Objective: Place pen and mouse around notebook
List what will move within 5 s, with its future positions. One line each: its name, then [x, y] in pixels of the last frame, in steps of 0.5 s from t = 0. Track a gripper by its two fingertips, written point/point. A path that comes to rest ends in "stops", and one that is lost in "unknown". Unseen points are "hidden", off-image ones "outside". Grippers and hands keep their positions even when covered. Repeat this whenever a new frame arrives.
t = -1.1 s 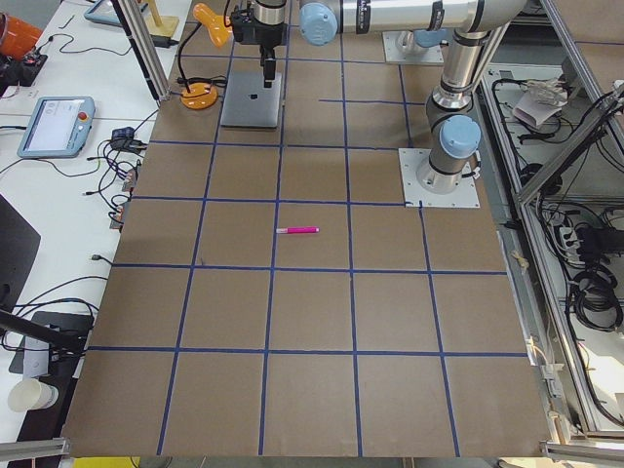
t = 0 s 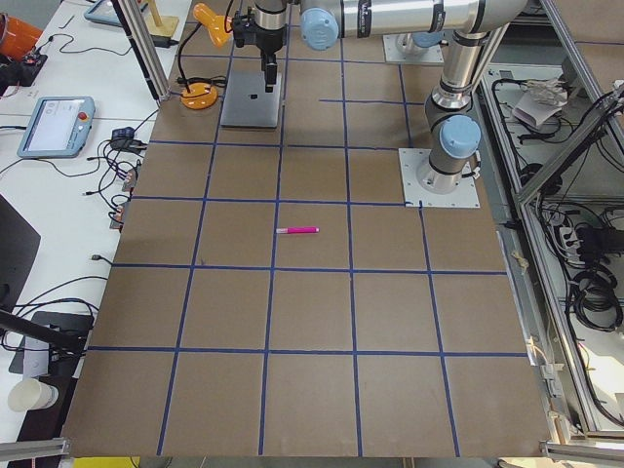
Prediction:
pink pen: [297, 230] [297, 230] [297, 230] [297, 230] [297, 231] [297, 232] [290, 212] [276, 178] [273, 152] hidden hidden
white computer mouse: hidden [311, 11] [311, 11] [311, 11] [311, 10] [310, 9] [296, 10] [271, 12] [264, 23] [264, 28] [263, 31]
left gripper: [269, 93]/[269, 86] [267, 157]/[267, 149] [270, 204]/[270, 195] [276, 238]/[278, 227] [278, 241]/[279, 231] [279, 238]/[280, 231] [272, 218]/[272, 213] [259, 186]/[258, 181] [266, 155]/[263, 152] [282, 124]/[278, 122] [296, 103]/[290, 101]
right gripper: outside outside outside [308, 12]/[308, 5] [309, 12]/[309, 5] [310, 13]/[310, 5] [297, 15]/[296, 6] [273, 18]/[273, 9] [267, 29]/[266, 20] stops

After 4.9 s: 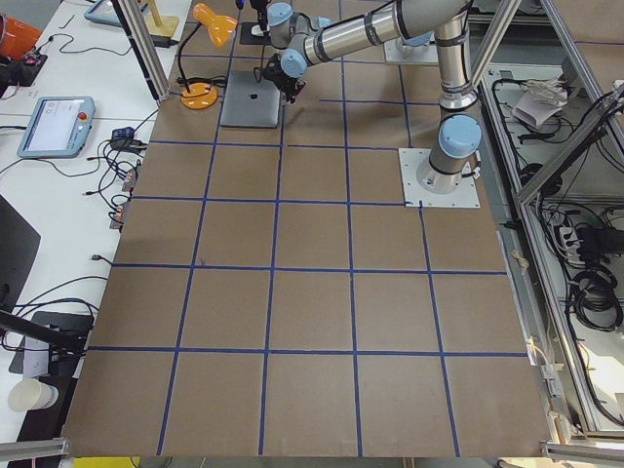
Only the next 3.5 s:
left gripper: [293, 102]/[290, 101] [301, 103]/[292, 101] [309, 104]/[294, 101] [302, 97]/[289, 93] [288, 88]/[282, 83] [278, 81]/[276, 76] [273, 78]/[272, 73] [268, 76]/[268, 70]
right gripper: [266, 36]/[265, 27] [267, 24]/[266, 16] [268, 12]/[267, 5] outside outside outside outside outside

